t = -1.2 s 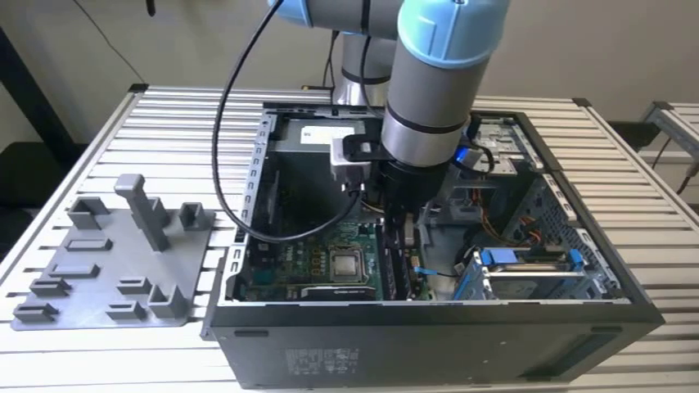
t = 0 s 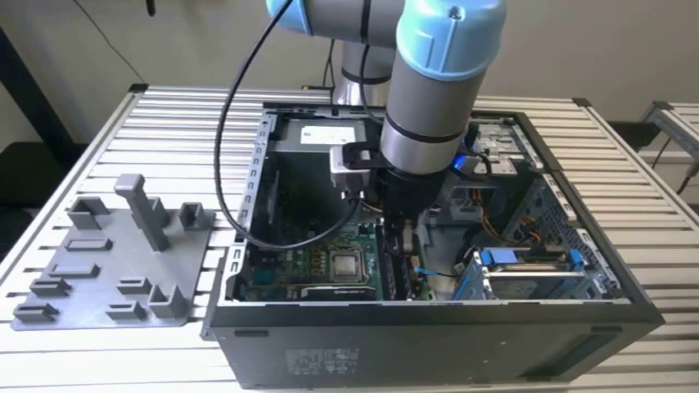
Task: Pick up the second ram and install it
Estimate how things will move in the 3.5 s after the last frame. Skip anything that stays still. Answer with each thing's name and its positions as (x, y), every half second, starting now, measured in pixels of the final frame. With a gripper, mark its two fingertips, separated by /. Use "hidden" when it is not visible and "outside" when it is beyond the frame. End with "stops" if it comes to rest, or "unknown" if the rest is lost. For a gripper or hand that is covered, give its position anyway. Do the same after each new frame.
gripper: (391, 248)/(392, 248) (391, 251)/(391, 252) (390, 255)/(390, 255) (390, 255)/(390, 256) (392, 247)/(392, 247) (393, 239)/(394, 239) (395, 232)/(395, 232) (395, 231)/(395, 231)

